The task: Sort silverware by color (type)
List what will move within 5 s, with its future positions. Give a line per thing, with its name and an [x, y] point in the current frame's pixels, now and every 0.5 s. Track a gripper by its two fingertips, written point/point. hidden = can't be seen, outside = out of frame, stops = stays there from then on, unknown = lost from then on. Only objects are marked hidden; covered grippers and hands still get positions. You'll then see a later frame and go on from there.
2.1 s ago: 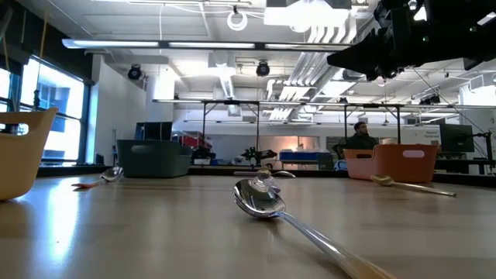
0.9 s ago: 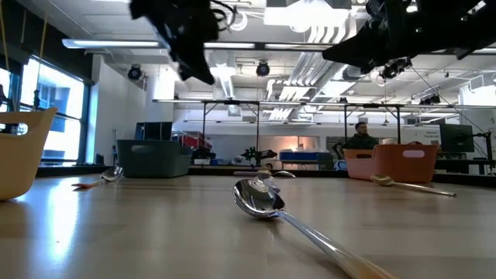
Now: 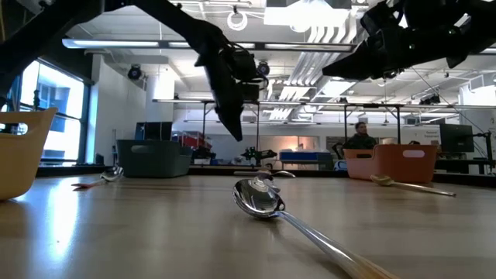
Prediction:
purple-handled spoon: [265, 173] [265, 173] [265, 173] [265, 173] [267, 156] [269, 135] [245, 118] [184, 107] [162, 125] [144, 142] [144, 150]
robot's left gripper: [238, 140]/[239, 139] [245, 155]/[246, 155] [240, 164]/[240, 164] [238, 173]/[237, 173] [237, 175]/[237, 175] [241, 161]/[241, 161] [228, 108]/[229, 107] [160, 106]/[163, 106] [138, 131]/[140, 131] [136, 141]/[139, 141] [135, 148]/[140, 148]
robot's right gripper: [323, 73]/[323, 73] [323, 73]/[323, 73] [323, 73]/[323, 73] [323, 73]/[323, 73] [323, 73]/[323, 73] [323, 73]/[323, 73] [325, 79]/[325, 79] stops

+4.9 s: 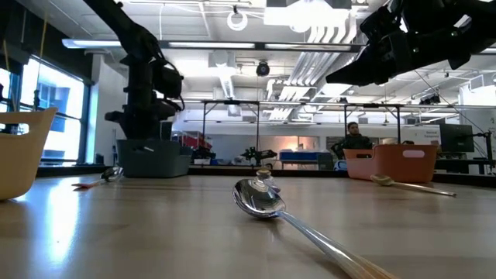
gold spoon: [410, 185] [410, 185] [410, 185] [410, 185] [411, 185] [412, 186] [404, 181] [337, 127] [271, 66] [266, 46] [263, 46]
robot's left gripper: [135, 149]/[139, 149] [140, 129]/[148, 130] [198, 86]/[200, 83] [193, 79]/[194, 76] [193, 79]/[194, 77] [193, 78]/[194, 76] [193, 72]/[194, 70] [199, 67]/[199, 64] [240, 75]/[240, 64] [276, 50]/[276, 39] [276, 40]/[276, 40]
robot's right gripper: [326, 81]/[326, 81] [326, 80]/[326, 80] [327, 90]/[327, 90] [360, 111]/[364, 114] [396, 165]/[407, 166] [388, 187]/[401, 187] [386, 186]/[387, 186] [304, 114]/[304, 114] [261, 43]/[261, 43] [260, 29]/[260, 29] [260, 21]/[261, 23]

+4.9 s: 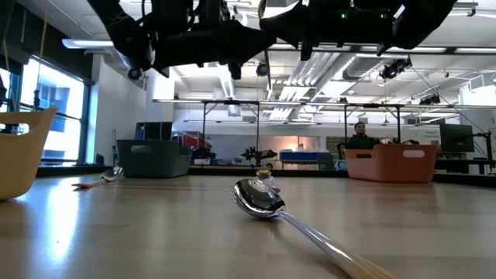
gold spoon: [266, 46] [250, 47] [179, 43] [68, 7] [11, 57] [8, 92] hidden hidden hidden hidden hidden
robot's left gripper: [276, 41]/[276, 40] [262, 48]/[262, 48] [181, 58]/[181, 58] [21, 15]/[21, 14] outside outside outside outside [126, 87]/[126, 87] [209, 99]/[209, 99] [206, 109]/[206, 109]
robot's right gripper: [260, 24]/[260, 24] [277, 21]/[280, 28] [296, 72]/[297, 73] [299, 68]/[299, 68] [299, 63]/[299, 63] [299, 62]/[299, 62] [298, 63]/[298, 63] [297, 73]/[297, 73] [299, 83]/[299, 83] [303, 99]/[303, 99] [306, 98]/[306, 99]

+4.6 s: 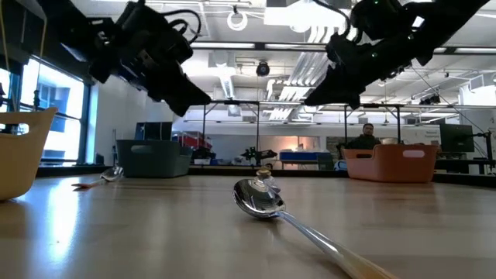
red-handled spoon: [100, 179] [100, 179] [100, 179] [100, 179] [100, 179] [100, 179] [100, 179] [95, 179] [124, 165] [198, 119] [226, 79]
robot's left gripper: [210, 102]/[210, 102] [203, 111]/[203, 111] [201, 117]/[201, 117] [207, 113]/[207, 113] [215, 111]/[215, 111] [149, 136]/[149, 136] [109, 169]/[115, 167] [98, 181]/[111, 180] [134, 172]/[134, 172] [218, 102]/[218, 102] [230, 73]/[230, 73]
robot's right gripper: [305, 104]/[305, 104] [304, 97]/[304, 98] [294, 115]/[297, 118] [280, 125]/[280, 125] [266, 125]/[266, 125] [260, 105]/[260, 105] [260, 104]/[260, 104] [260, 104]/[260, 104] [259, 104]/[259, 104] [255, 101]/[255, 101] [228, 76]/[228, 82]

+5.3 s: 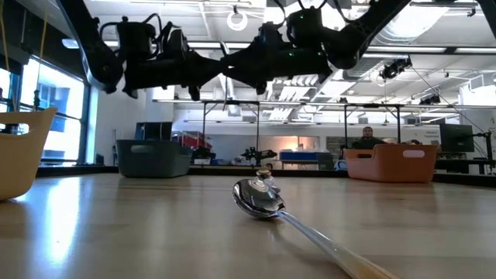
red-handled spoon: [226, 77] [226, 76] [228, 74] [232, 68] [280, 82] [341, 105] hidden hidden hidden hidden hidden
robot's left gripper: [229, 66]/[229, 66] [228, 69]/[228, 69] [231, 65]/[231, 65] [231, 59]/[231, 59] [233, 75]/[232, 68] [233, 80]/[232, 74] [233, 80]/[232, 74] [233, 81]/[232, 75] stops
robot's right gripper: [222, 63]/[223, 73] [231, 72]/[234, 80] [225, 71]/[228, 79] [225, 72]/[225, 72] [271, 75]/[271, 75] [367, 126]/[368, 126] [387, 156]/[387, 156] [387, 163]/[392, 163] [309, 118]/[314, 124] [275, 153]/[280, 160] [264, 174]/[269, 180]

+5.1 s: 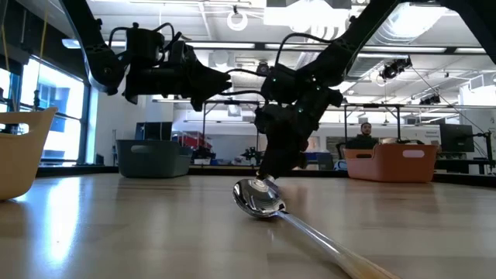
purple-handled spoon: [267, 184] [268, 185] [265, 154] [254, 107] [245, 89] [243, 89] hidden hidden hidden hidden hidden
robot's left gripper: [232, 85]/[231, 78] [232, 85]/[231, 78] [232, 87]/[231, 79] [239, 89]/[238, 76] [256, 85]/[255, 80] [244, 90]/[244, 89] [176, 111]/[177, 110] [160, 147]/[161, 147] [161, 150]/[166, 149] [175, 117]/[180, 115] [195, 87]/[196, 83]
robot's right gripper: [262, 175]/[267, 182] [257, 182]/[257, 183] [249, 137]/[249, 137] [254, 68]/[254, 68] [249, 59]/[249, 59] [261, 53]/[264, 55] [299, 64]/[299, 64] [302, 87]/[302, 87] [302, 88]/[302, 88] [309, 91]/[309, 91] [379, 86]/[379, 86]

